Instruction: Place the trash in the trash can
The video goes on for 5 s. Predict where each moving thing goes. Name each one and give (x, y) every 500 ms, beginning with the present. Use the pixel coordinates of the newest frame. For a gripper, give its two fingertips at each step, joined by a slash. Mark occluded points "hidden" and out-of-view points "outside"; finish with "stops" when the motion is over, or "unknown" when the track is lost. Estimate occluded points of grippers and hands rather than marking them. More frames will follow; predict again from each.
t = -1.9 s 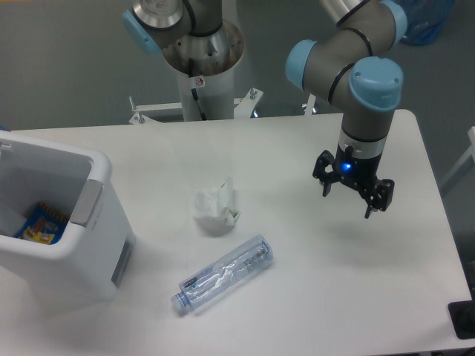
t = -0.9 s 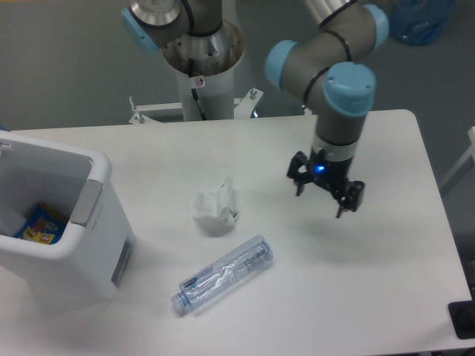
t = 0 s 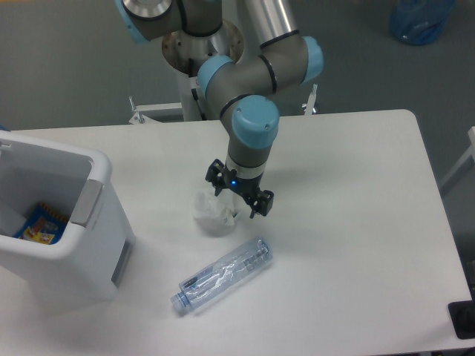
crumpled white wrapper: (216, 209) (215, 208) (212, 205) (210, 202) (159, 195) (108, 188) (77, 194) (70, 216) (64, 230) (65, 224) (65, 224)
gripper: (252, 214)/(220, 194) (238, 214)/(207, 194) (222, 209)/(222, 209) (225, 204)/(225, 204) (217, 213)/(217, 213) (168, 215)/(168, 215) (67, 196)/(51, 182) (62, 203)/(20, 163) (164, 243)/(117, 212) (250, 279)/(206, 257) (246, 294)/(207, 273)

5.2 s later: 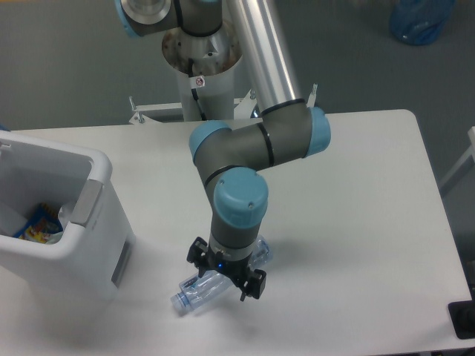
clear plastic bottle: (223, 275) (223, 275) (223, 275) (222, 275) (203, 268) (165, 253) (126, 239) hidden hidden (37, 234) (35, 234)
gripper: (244, 297)/(206, 275) (226, 298)/(191, 275) (215, 301)/(182, 277) (208, 303)/(195, 293) (208, 309)/(196, 301) (203, 315)/(186, 307) (129, 272)/(107, 258) (8, 214)/outside outside outside (202, 263)/(154, 224)

